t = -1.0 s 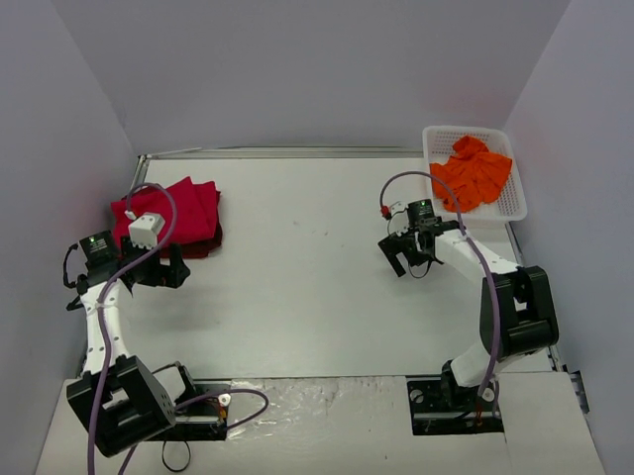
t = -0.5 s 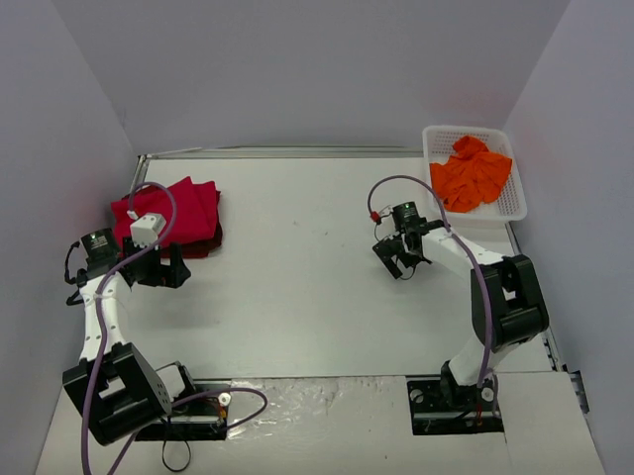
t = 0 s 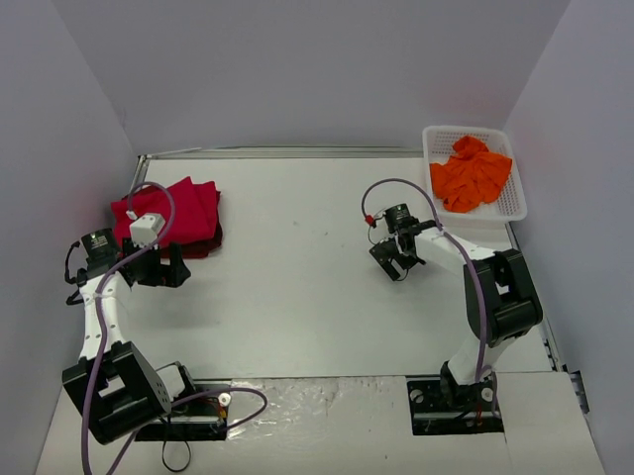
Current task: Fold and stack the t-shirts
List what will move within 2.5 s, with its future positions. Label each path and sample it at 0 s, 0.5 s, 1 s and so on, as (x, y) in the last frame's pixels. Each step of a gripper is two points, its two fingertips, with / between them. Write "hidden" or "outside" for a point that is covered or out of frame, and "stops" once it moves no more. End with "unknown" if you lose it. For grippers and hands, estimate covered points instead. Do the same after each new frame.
left gripper: (174, 243)/(127, 238) (168, 228)/(119, 225) (212, 214)/(166, 202) (217, 205)/(171, 192) (219, 216)/(175, 198) (211, 218)/(166, 202)
right gripper: (395, 280)/(423, 260) (394, 260)/(434, 241) (398, 232)/(447, 218) (409, 213)/(467, 203) (411, 223)/(467, 212) (411, 225)/(467, 214)

